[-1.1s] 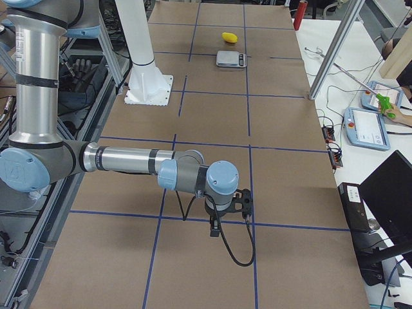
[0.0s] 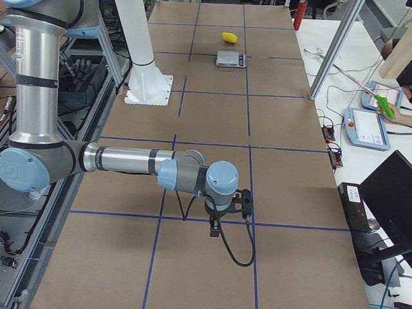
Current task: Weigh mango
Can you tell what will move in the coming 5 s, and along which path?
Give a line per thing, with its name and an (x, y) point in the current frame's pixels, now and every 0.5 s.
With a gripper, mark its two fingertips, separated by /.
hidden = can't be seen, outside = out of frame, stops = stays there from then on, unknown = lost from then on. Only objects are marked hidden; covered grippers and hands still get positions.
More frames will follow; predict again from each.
yellow mango: (230, 38) (230, 38) (230, 38) (230, 38) (229, 34) (228, 31) (228, 29) (229, 28) (230, 27) (230, 37) (231, 48)
right gripper: outside outside (235, 30)/(235, 25) (231, 36)/(231, 31) (229, 35)/(229, 31) (227, 34)/(227, 30) (226, 33)/(226, 29) (227, 33)/(227, 28) (228, 32)/(228, 28) (229, 42)/(229, 38) (230, 52)/(230, 48)

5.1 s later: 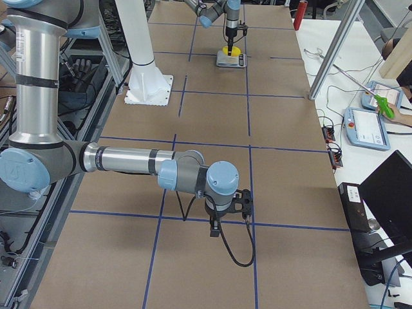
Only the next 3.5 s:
right gripper: (230, 55)/(230, 51) (231, 52)/(231, 47) (232, 49)/(232, 44) (238, 21)/(238, 17) outside outside outside outside

